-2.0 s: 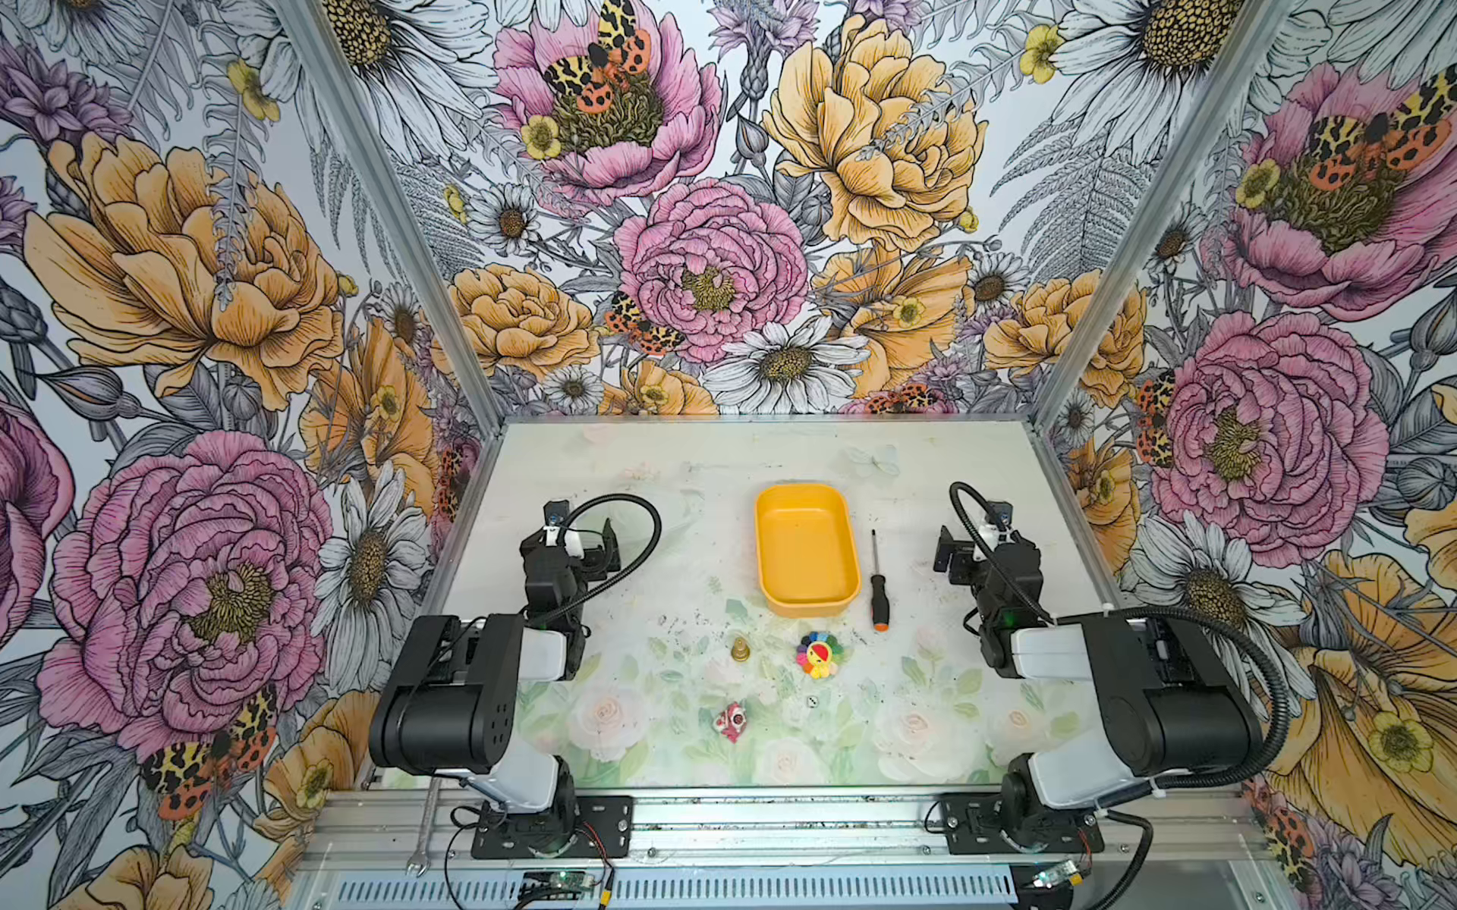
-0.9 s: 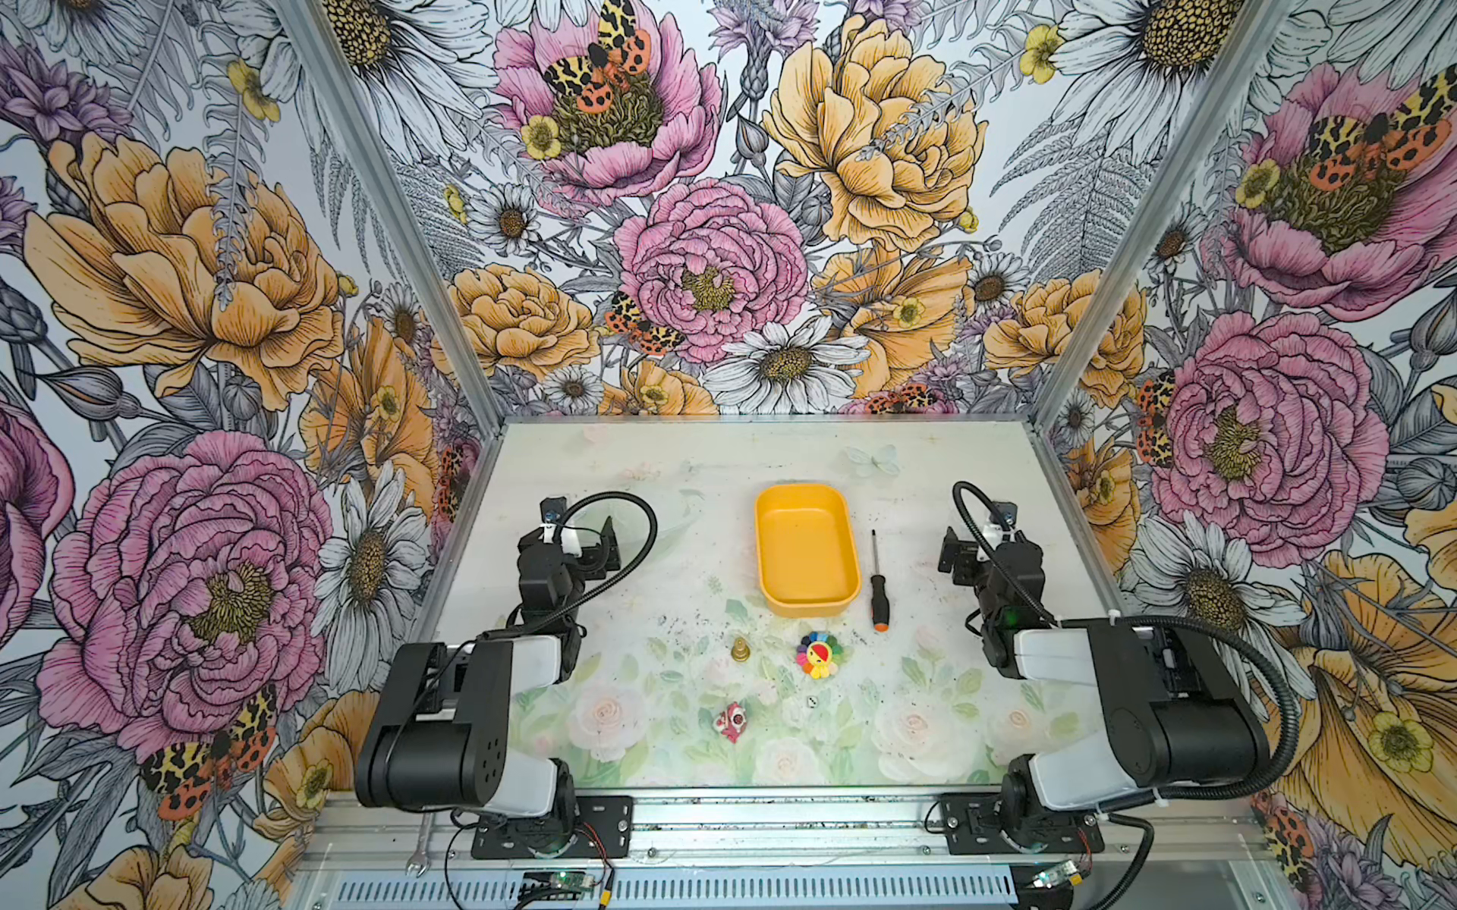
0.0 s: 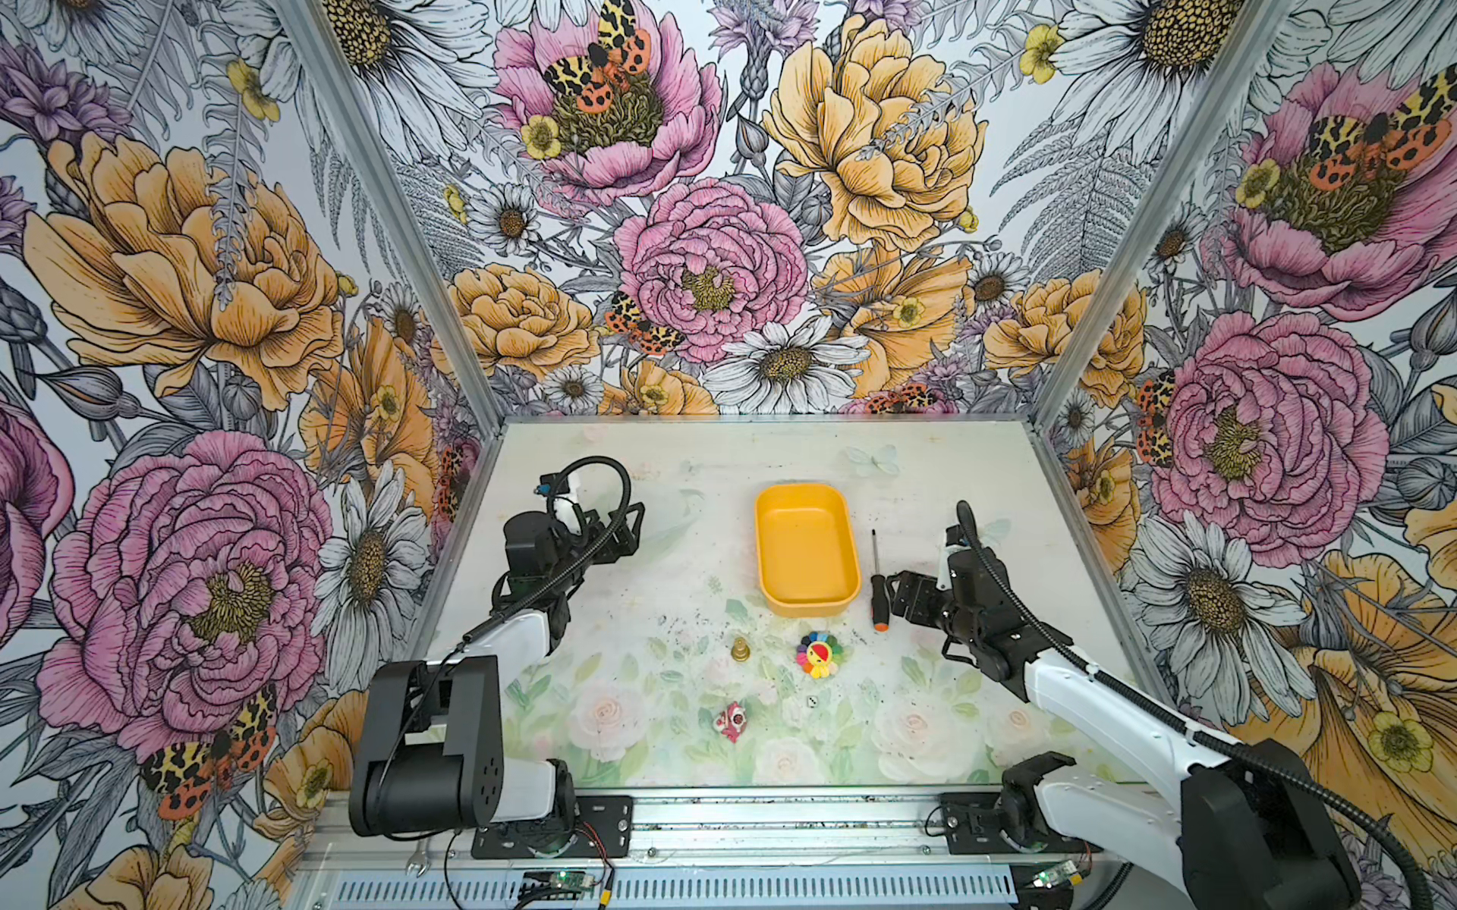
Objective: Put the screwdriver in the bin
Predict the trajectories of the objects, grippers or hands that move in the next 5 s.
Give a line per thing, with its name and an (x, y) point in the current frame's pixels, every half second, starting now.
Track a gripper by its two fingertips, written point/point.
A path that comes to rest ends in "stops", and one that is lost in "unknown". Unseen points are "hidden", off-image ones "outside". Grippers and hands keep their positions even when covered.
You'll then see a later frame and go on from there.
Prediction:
black-handled screwdriver: (879, 585) (879, 585) (879, 585) (882, 582) (889, 577) (884, 538) (824, 490) (812, 509) hidden hidden hidden
right gripper: (886, 591)/(922, 578) (865, 601)/(897, 592) (865, 605)/(895, 598) (875, 603)/(891, 601) (882, 597)/(898, 595) (875, 562)/(893, 559) (815, 515)/(833, 513) (792, 531)/(809, 532) (787, 558)/(803, 560) (785, 573)/(801, 575) (789, 580)/(805, 582)

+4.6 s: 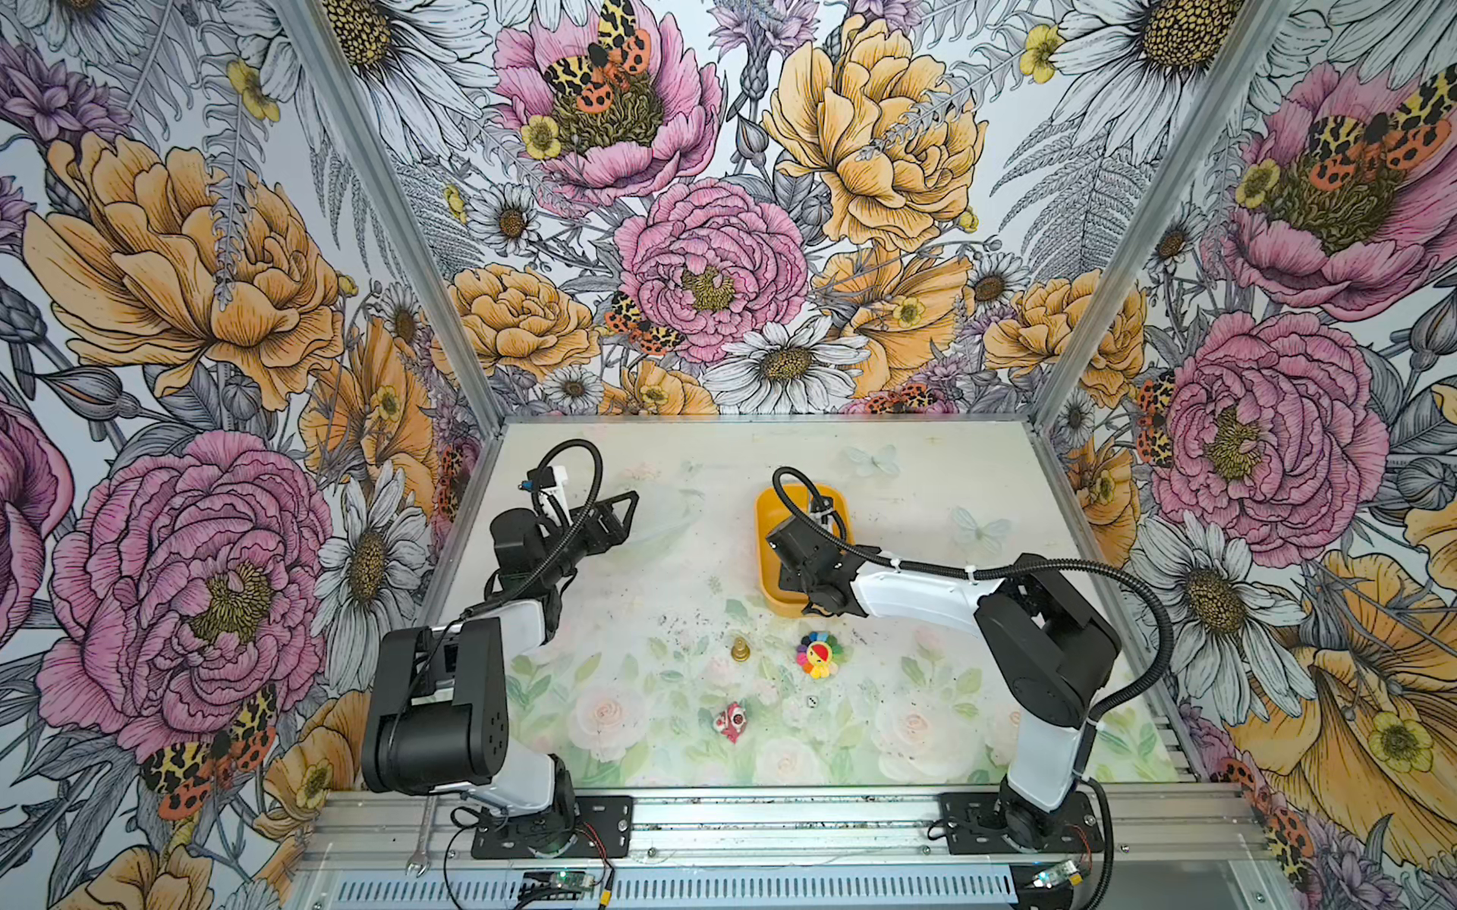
left gripper: (592, 498)/(637, 494) (592, 498)/(637, 494) (592, 498)/(637, 494) (592, 498)/(637, 494) (592, 498)/(637, 494) (592, 498)/(637, 494) (591, 500)/(637, 497) (572, 509)/(619, 506) (549, 519)/(595, 515) (559, 519)/(606, 516) (569, 521)/(615, 519)
right gripper: (785, 576)/(801, 578) (790, 582)/(806, 584) (792, 586)/(808, 588) (792, 587)/(808, 589) (791, 588)/(812, 590) (791, 581)/(819, 583) (838, 556)/(869, 554) (908, 539)/(942, 536) (936, 538)/(974, 536) (946, 535)/(986, 535) (956, 530)/(997, 530)

